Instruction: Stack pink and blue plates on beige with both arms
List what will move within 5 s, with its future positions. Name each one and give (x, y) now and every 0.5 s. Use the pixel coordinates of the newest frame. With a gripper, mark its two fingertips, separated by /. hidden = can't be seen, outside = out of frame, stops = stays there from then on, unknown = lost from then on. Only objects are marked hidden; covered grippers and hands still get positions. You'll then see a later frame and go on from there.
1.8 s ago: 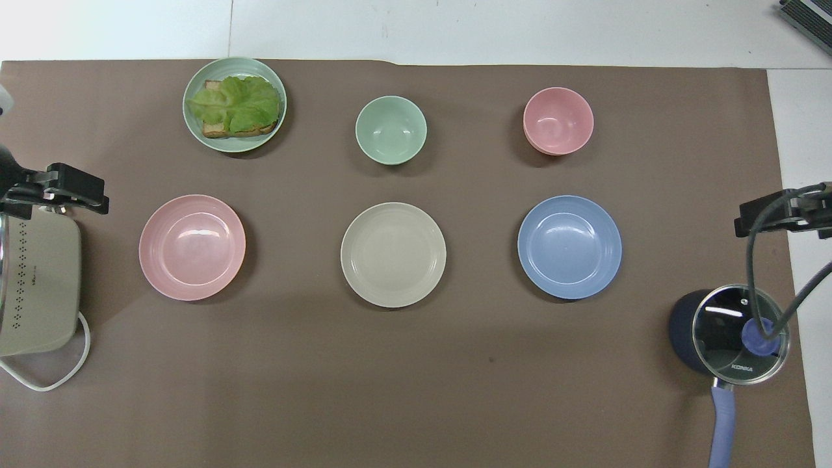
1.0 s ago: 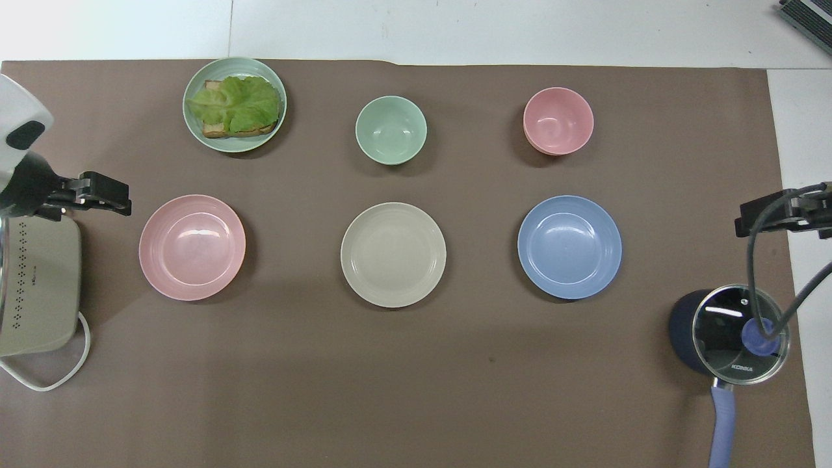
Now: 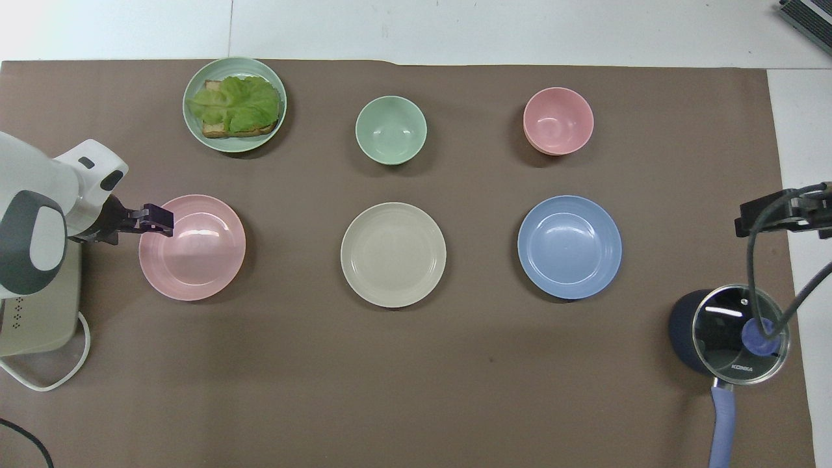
pink plate: (192, 247) (192, 247) (196, 246) (199, 243) (248, 226) (323, 241) (381, 256) (395, 257) stops
robot's left gripper: (166, 230)/(115, 238) (155, 246)/(108, 260) (154, 258)/(138, 265) (147, 265)/(144, 267) (185, 245)/(183, 246) (278, 261)/(275, 262) (331, 270)/(329, 271) (354, 272)/(343, 276) (357, 250)/(314, 264) (260, 208)/(210, 223) (149, 190)/(87, 194)

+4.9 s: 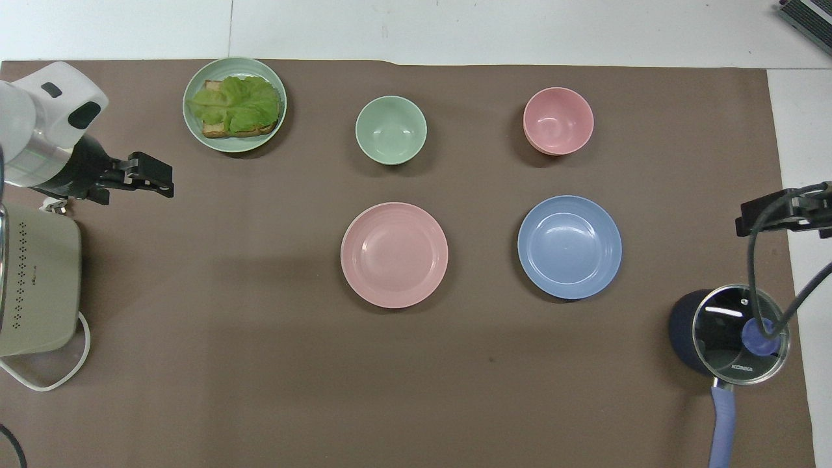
blue plate: (569, 247) (569, 247) (569, 247) (569, 247) (569, 247) (566, 237) (562, 225) (558, 217) (518, 213) (461, 211) (414, 211)
robot's left gripper: (165, 189)/(105, 196) (100, 198)/(29, 196) stops
robot's right gripper: (814, 229)/(737, 227) (796, 203)/(722, 202) (725, 196)/(664, 195) (661, 216)/(613, 217) (637, 232)/(595, 232) (613, 233)/(603, 232) (612, 225)/(610, 225) (613, 217)/(611, 217) (574, 212)/(572, 212) (524, 214)/(522, 213) (470, 220)/(468, 220)

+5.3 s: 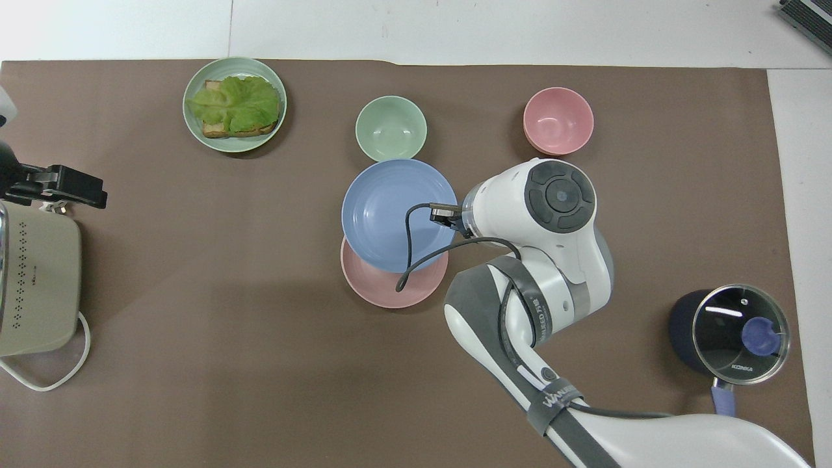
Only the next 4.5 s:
blue plate: (400, 216) (395, 217) (398, 235) (391, 252) stops
robot's right gripper: (455, 223)/(453, 223) (450, 224)/(448, 223) (449, 241)/(447, 240) (444, 259)/(442, 258) (444, 261)/(442, 261) (463, 250)/(423, 243) (594, 210)/(542, 191) (737, 211)/(669, 198) (764, 211)/(690, 199) (763, 216)/(688, 206)

